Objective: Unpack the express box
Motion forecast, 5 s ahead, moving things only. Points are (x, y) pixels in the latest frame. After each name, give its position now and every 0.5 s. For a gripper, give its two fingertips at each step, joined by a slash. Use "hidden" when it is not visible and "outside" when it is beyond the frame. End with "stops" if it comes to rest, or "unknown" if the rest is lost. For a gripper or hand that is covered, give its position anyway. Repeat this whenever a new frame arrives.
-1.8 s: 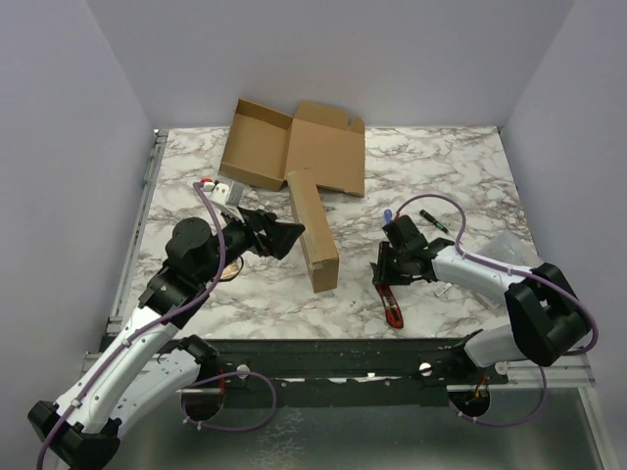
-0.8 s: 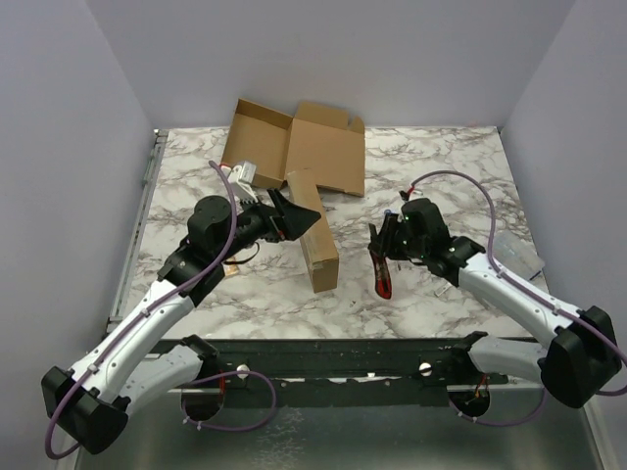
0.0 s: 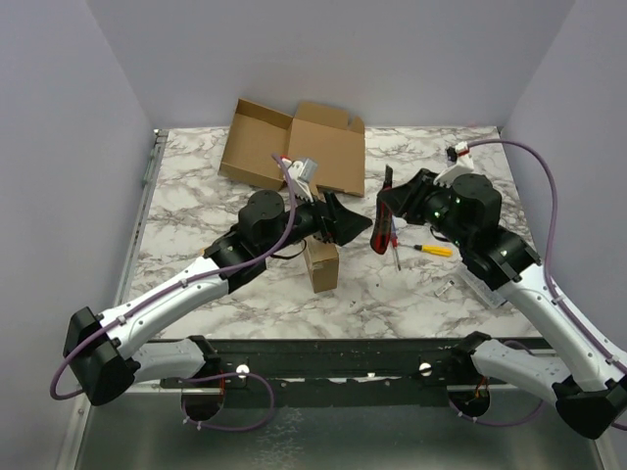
red utility knife: (382, 212) (377, 204) (362, 201) (338, 194) (325, 207) (322, 215) (321, 217) (320, 220) (344, 218) (374, 213) (357, 230)
robot's left gripper: (350, 212)/(371, 219) (368, 206)/(384, 211) (375, 200)/(379, 201) (330, 179)/(333, 178) (329, 201)/(330, 197) (328, 210)/(329, 206) (327, 213)/(328, 208) (326, 212)/(327, 207) (294, 205)/(311, 187) (281, 210)/(311, 203) (290, 220)/(321, 212)
robot's right gripper: (382, 193)/(391, 194) (374, 186)/(382, 188) (369, 184)/(385, 187) (362, 214)/(387, 190) (331, 245)/(345, 209) (317, 227)/(323, 210) (309, 229)/(312, 220) (310, 227)/(312, 222) (345, 197)/(350, 190) (365, 200)/(371, 196) (348, 229)/(353, 223)

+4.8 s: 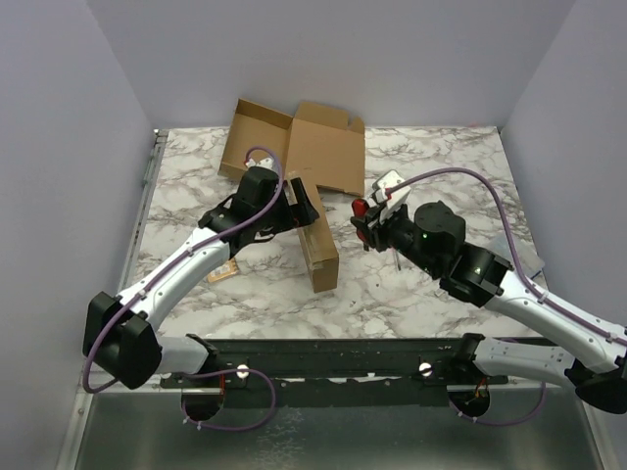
red utility knife: (362, 224) (349, 239) (332, 238) (316, 239) (314, 242) (316, 245) (314, 247) (312, 247) stops
robot's left gripper: (287, 222)/(317, 215) (299, 218)/(332, 212) (304, 215)/(329, 213) stops
robot's right gripper: (354, 217)/(359, 212) (339, 236)/(342, 230) (320, 237)/(322, 229) (306, 241)/(307, 233) (302, 245)/(303, 238) stops

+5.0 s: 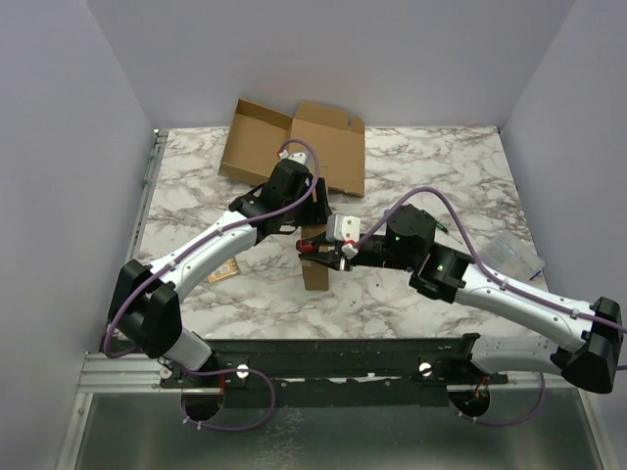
red utility knife: (308, 248) (308, 248) (312, 245) (311, 245) (309, 247) (309, 247) (312, 248) (307, 249) (302, 249) (299, 256) (295, 257)
robot's right gripper: (301, 250)/(302, 242) (301, 250)/(302, 242) (303, 248)/(304, 240) (302, 249)/(303, 241) (300, 251)/(301, 243) (301, 251)/(302, 243) (305, 252)/(306, 244) (300, 251)/(300, 243) (293, 250)/(294, 242) (288, 255)/(289, 248) (279, 257)/(280, 249)

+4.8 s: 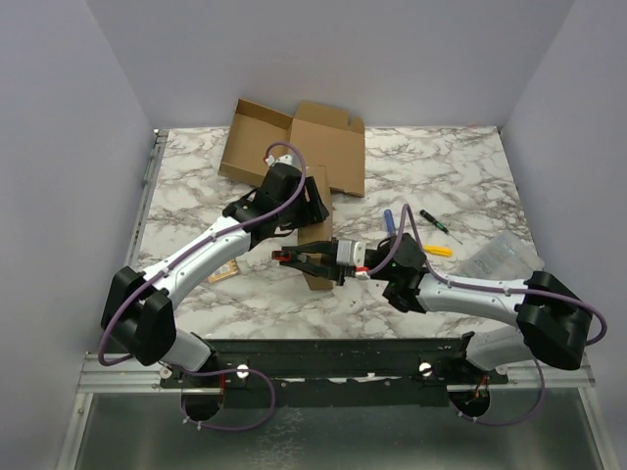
red utility knife: (296, 257) (293, 258) (291, 255) (304, 237) (347, 222) (358, 215) (340, 208) (330, 205) (327, 207) (330, 211) (347, 216)
robot's left gripper: (306, 219)/(327, 214) (304, 221)/(325, 215) (303, 225)/(323, 217) (300, 227)/(320, 221) (294, 212)/(326, 209) (317, 205)/(333, 222) (341, 223)/(341, 235) (337, 212)/(339, 215) (326, 219)/(329, 222) (324, 224)/(327, 227) (304, 214)/(326, 226)
robot's right gripper: (281, 257)/(282, 249) (277, 257)/(278, 249) (268, 263)/(268, 255) (288, 244)/(290, 235) (357, 197)/(362, 192) (345, 195)/(350, 193) (321, 188)/(324, 184) (315, 192)/(334, 184) (309, 187)/(331, 184) (319, 193)/(332, 193) (342, 193)/(357, 192)

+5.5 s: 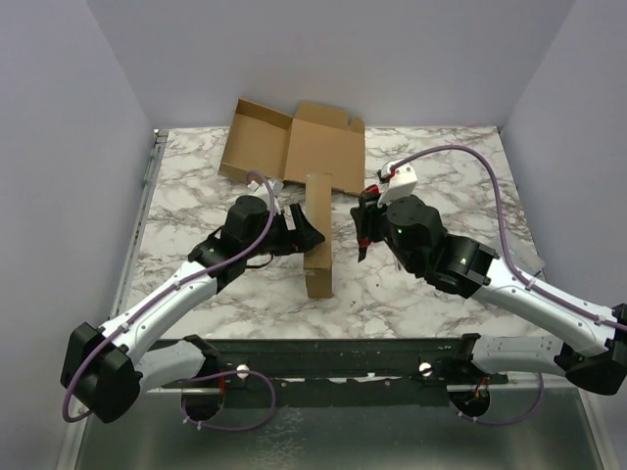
red utility knife: (366, 221) (357, 228) (348, 235) (339, 242) (334, 249) (327, 251) (326, 254) (330, 256) (333, 257) (332, 257) (327, 259)
robot's left gripper: (300, 240)/(324, 237) (312, 238)/(337, 229) (306, 221)/(337, 209) (303, 229)/(333, 218) (303, 232)/(326, 223) (304, 233)/(325, 224) (304, 235)/(324, 224) stops
robot's right gripper: (355, 208)/(370, 204) (356, 209)/(371, 206) (351, 221)/(366, 215) (326, 234)/(340, 224) (320, 240)/(334, 230) (307, 248)/(322, 238) (313, 243)/(329, 234) (318, 250)/(333, 241) (320, 246)/(336, 238) (320, 247)/(336, 239) (314, 251)/(330, 242)

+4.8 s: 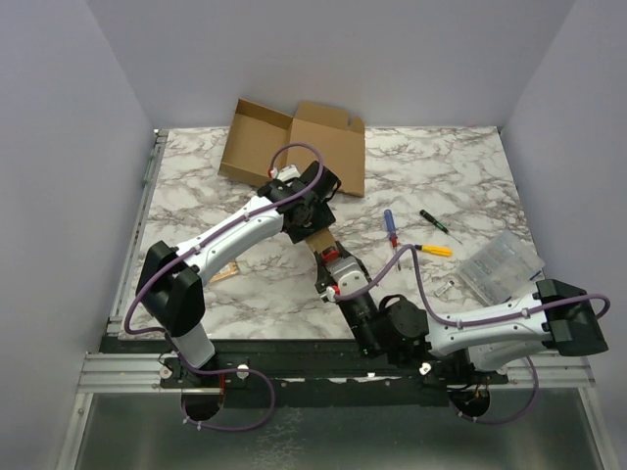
red utility knife: (330, 258) (323, 262) (323, 266) (336, 242) (416, 198) (396, 190) (375, 182) (343, 170) (310, 163) (296, 164) (294, 164)
long sealed cardboard box: (322, 243) (322, 243) (323, 243) (318, 246) (305, 262) (311, 263) (316, 264) stops
robot's left gripper: (307, 236)/(326, 225) (308, 239)/(327, 227) (308, 241)/(326, 229) (308, 241)/(326, 228) (295, 243)/(318, 246) (293, 247)/(315, 250) (301, 240)/(335, 234) (271, 213)/(293, 206) (285, 230)/(301, 228) stops
robot's right gripper: (317, 250)/(332, 241) (309, 256)/(325, 247) (308, 265)/(322, 254) (312, 231)/(331, 222) (398, 179)/(417, 176) (373, 173)/(389, 172) (369, 169)/(386, 168) (335, 157)/(351, 155) (302, 146)/(318, 143) (296, 148)/(311, 144) (293, 152)/(308, 147)

